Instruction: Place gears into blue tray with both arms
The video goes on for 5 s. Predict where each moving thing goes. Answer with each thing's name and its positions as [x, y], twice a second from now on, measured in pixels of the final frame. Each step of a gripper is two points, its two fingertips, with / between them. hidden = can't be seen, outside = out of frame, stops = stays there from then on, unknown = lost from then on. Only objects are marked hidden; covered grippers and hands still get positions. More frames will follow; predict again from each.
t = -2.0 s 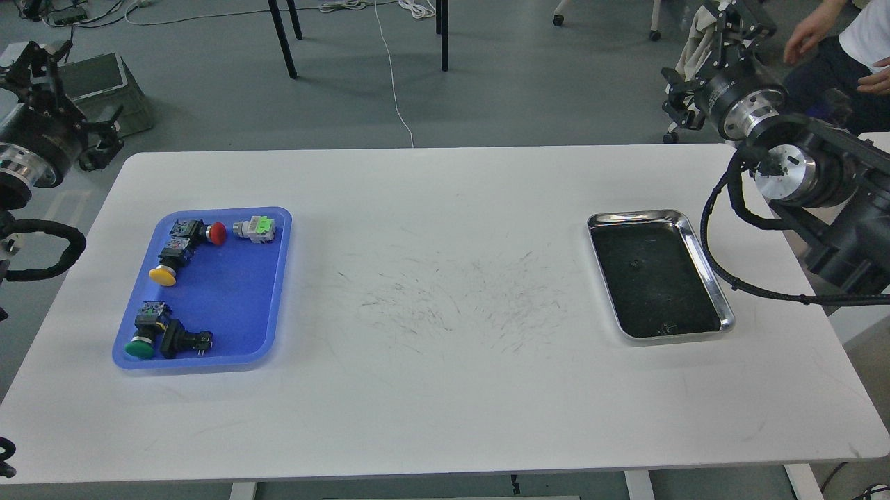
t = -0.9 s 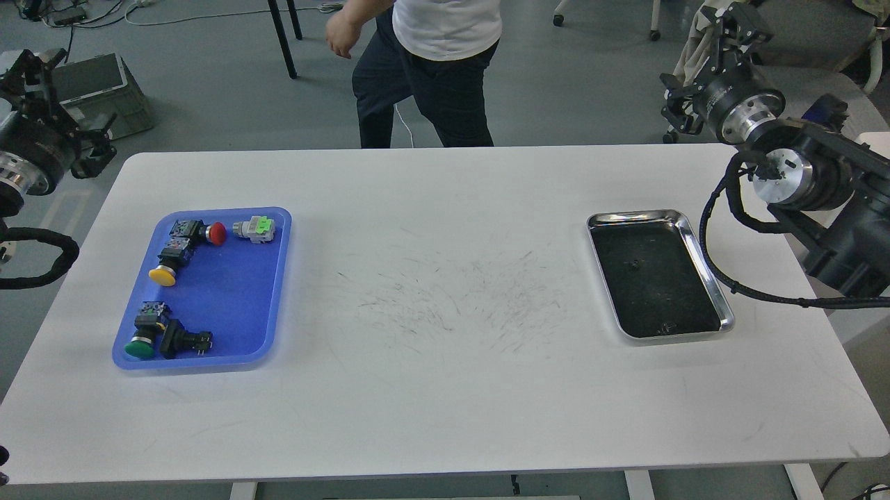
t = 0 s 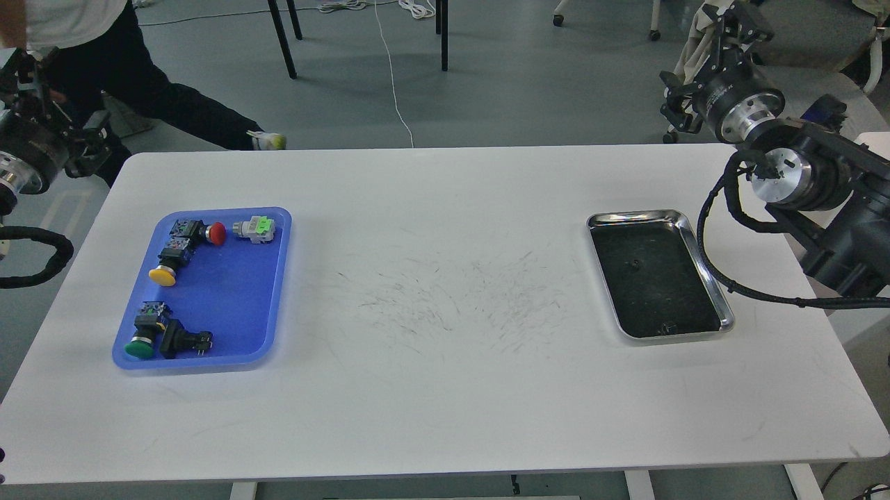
robot's right gripper: [712, 9]/[671, 71] [665, 44]/[654, 106] [613, 137]/[645, 173] [602, 247]/[647, 257] [634, 289]/[680, 275] [654, 341]/[696, 323] [663, 322]/[704, 305] [660, 330]/[700, 314] [665, 320]/[703, 306] [660, 324]/[698, 310] [649, 334]/[681, 322]

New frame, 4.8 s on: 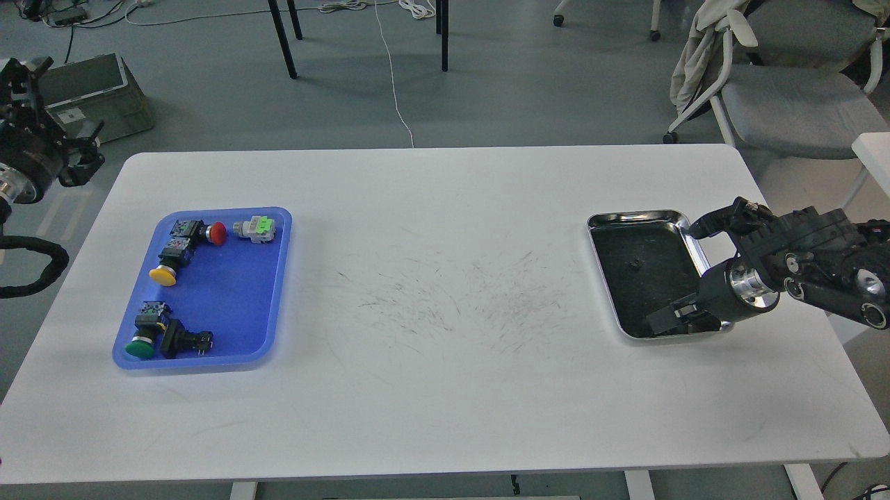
small black gear: hidden hidden [666, 326] [666, 326] [666, 326] [667, 326] [667, 326] [672, 317] [673, 281] [611, 214] [507, 184]
robot's left gripper: [48, 63]/[97, 119] [48, 63]/[97, 118] [48, 61]/[98, 117] [51, 62]/[100, 118] [50, 65]/[99, 120] [51, 65]/[100, 121] [55, 66]/[104, 121] [57, 67]/[105, 122] [52, 65]/[100, 121] [27, 58]/[78, 115] outside/[39, 106]
robot's right gripper: [652, 329]/[686, 315] [646, 337]/[671, 326] [651, 315]/[678, 303] [661, 331]/[686, 320] [664, 333]/[685, 324] [669, 332]/[683, 325] [672, 334]/[682, 329] [680, 326]/[683, 324] [679, 296]/[680, 295] [616, 199]/[617, 199] [512, 182]/[513, 181]

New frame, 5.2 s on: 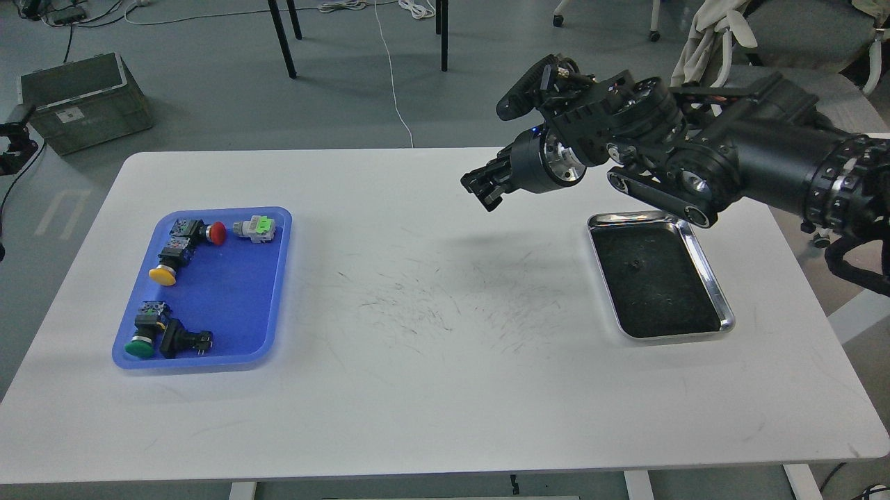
small black gear: [466, 181] [434, 206] [417, 220] [412, 247] [407, 276] [403, 299] [381, 319] [384, 328] stops
robot's left gripper: outside/[27, 103] outside/[2, 93] outside outside outside outside outside outside outside outside/[37, 101] [127, 119]/[130, 175]
robot's right gripper: [474, 186]/[474, 185] [433, 222]/[433, 221] [429, 225]/[429, 224] [395, 277]/[396, 277] [411, 305]/[411, 305] [407, 310]/[415, 297] [408, 313]/[425, 287] [423, 148]/[459, 145] [457, 55]/[491, 81] [601, 44]/[611, 93] [631, 149]/[649, 189]

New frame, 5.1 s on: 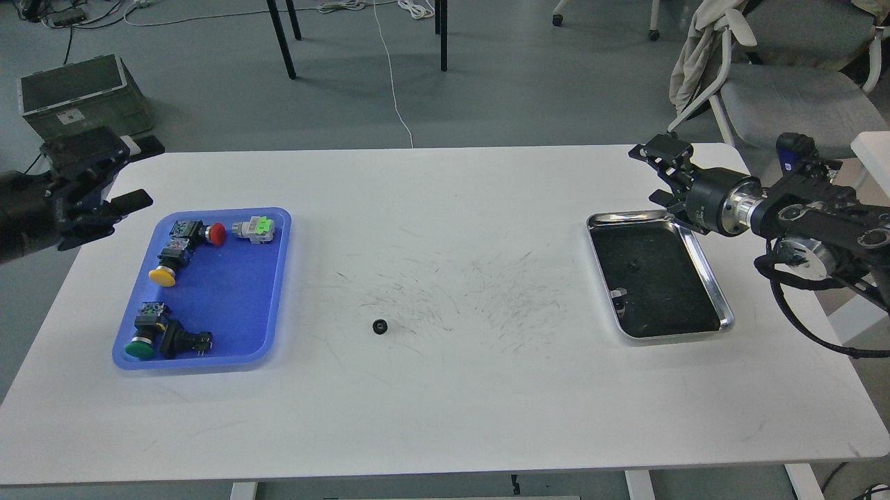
robot's left gripper: [156, 139]/[148, 190] [182, 124]/[168, 168] [275, 197]/[243, 204] [347, 278]/[319, 262] [398, 297]/[374, 254] [423, 326]/[407, 278] [427, 341]/[410, 300] [414, 343]/[396, 306] [395, 341]/[384, 316] [392, 331]/[386, 320] [387, 327]/[385, 323]
robot's right gripper: [636, 152]/[654, 193] [672, 99]/[675, 150] [714, 32]/[696, 92] [747, 38]/[721, 97] [760, 34]/[733, 94] [807, 15]/[772, 77] [822, 37]/[781, 96] [815, 47]/[775, 105] [798, 52]/[760, 109] [791, 54]/[753, 112] [789, 56]/[752, 113]

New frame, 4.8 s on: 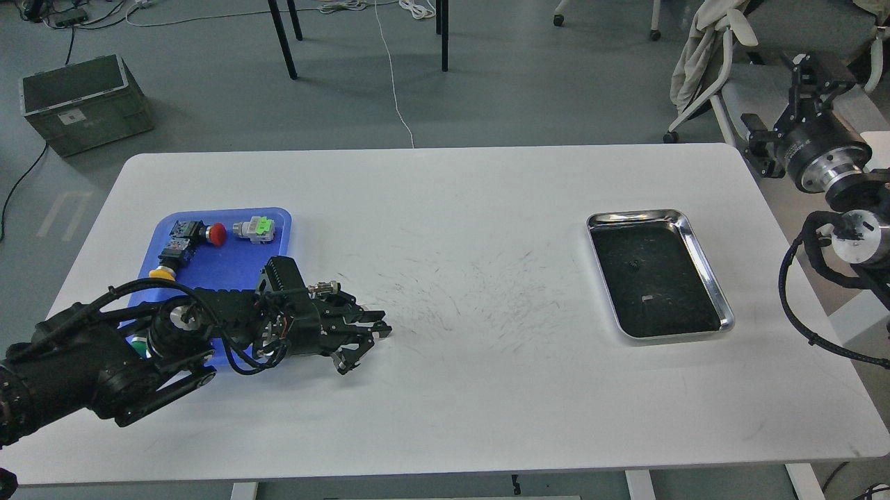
small black gear: [380, 326] [348, 290] [237, 237] [225, 257] [234, 261] [239, 268] [243, 275] stops
robot's left gripper: [389, 329]/[387, 324] [355, 291]/[353, 287] [232, 227]/[229, 222] [236, 257]/[232, 253] [246, 263]/[238, 254] [245, 267]/[228, 250] [207, 201]/[176, 183] [154, 89]/[120, 104] [98, 30]/[93, 74] [91, 25]/[102, 79] [72, 3]/[107, 63]
robot's right gripper: [789, 55]/[752, 112] [784, 62]/[748, 119] [782, 57]/[745, 113] [788, 53]/[751, 111] [790, 54]/[753, 111] [789, 54]/[752, 111] [795, 46]/[757, 105] [751, 85]/[749, 142] [729, 138]/[765, 172] [722, 185]/[774, 193] [662, 226]/[710, 217]

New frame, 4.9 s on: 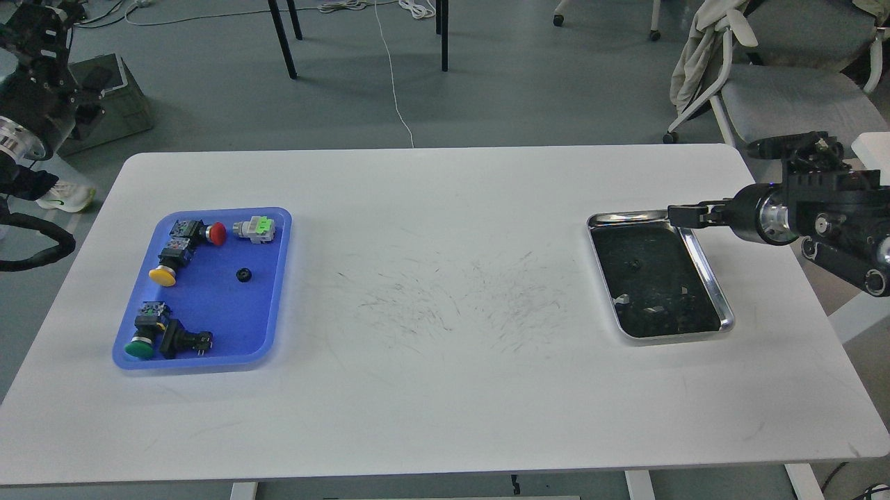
small black gear: [636, 264] [636, 264] [635, 264] [633, 264] [612, 204] [538, 122] [441, 145] [396, 197] [390, 241] [403, 279] [410, 305]
robot's left gripper: [74, 6]/[106, 66] outside/[94, 57] outside/[82, 58] outside/[80, 55] outside/[78, 55] outside/[55, 45] outside/[39, 37] outside/[20, 30] outside outside outside
robot's right gripper: [672, 217]/[721, 210] [629, 261]/[667, 247] [631, 264]/[651, 256] [638, 272]/[643, 270] [633, 214]/[634, 214] [532, 96]/[532, 96] [458, 135]/[459, 135] [379, 205]/[379, 205] [394, 245]/[394, 244] [403, 288]/[403, 287] [412, 305]/[413, 305]

